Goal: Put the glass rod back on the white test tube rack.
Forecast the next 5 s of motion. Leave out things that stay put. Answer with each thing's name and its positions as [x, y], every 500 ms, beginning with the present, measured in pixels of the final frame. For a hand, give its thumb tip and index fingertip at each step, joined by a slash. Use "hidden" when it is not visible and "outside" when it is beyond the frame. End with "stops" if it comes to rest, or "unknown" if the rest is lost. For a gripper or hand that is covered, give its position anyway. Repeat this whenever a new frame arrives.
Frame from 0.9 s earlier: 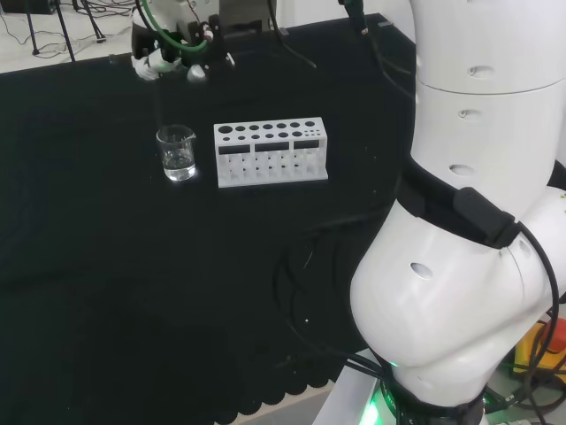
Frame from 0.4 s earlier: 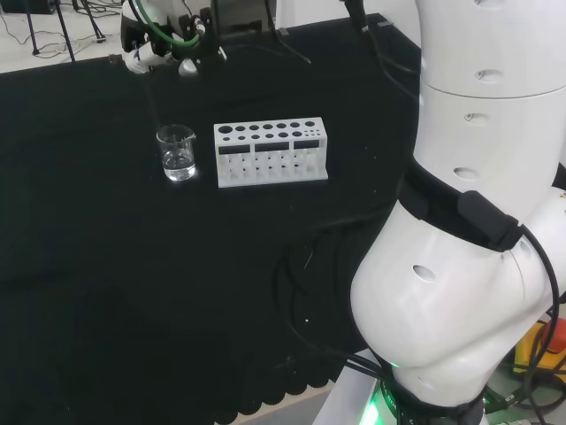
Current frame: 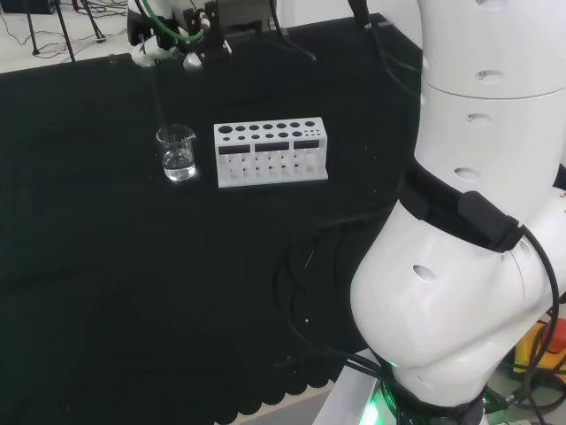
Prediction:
clear glass rod: [158, 98] [168, 80] [189, 68] [206, 68] [215, 73] [220, 80] [222, 90] [224, 102] [228, 109] [231, 112] [231, 115]
five-fingered robot hand: [149, 53]/[142, 61] [159, 33]/[152, 38] [182, 18]/[175, 23] [201, 17]/[194, 23] [211, 23]/[204, 28] [216, 30]/[209, 36] [219, 39]/[213, 47] [223, 52]/[217, 60] [229, 61]/[222, 69] [236, 66]/[229, 73] [236, 72]/[229, 78]

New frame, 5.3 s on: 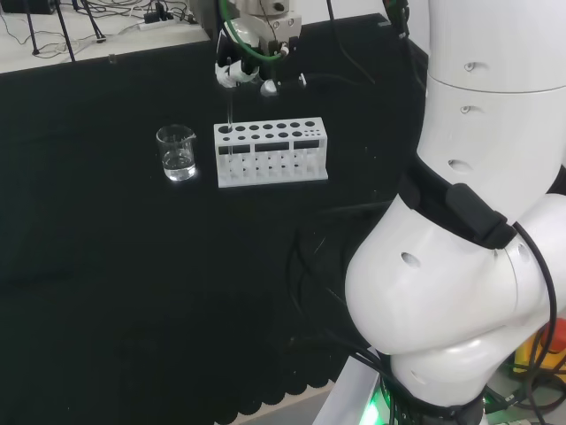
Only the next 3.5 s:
five-fingered robot hand: [233, 75]/[225, 81] [234, 79]/[224, 77] [235, 82]/[223, 72] [236, 86]/[222, 67] [237, 81]/[222, 61] [238, 76]/[223, 55] [240, 72]/[223, 49] [242, 65]/[224, 40]

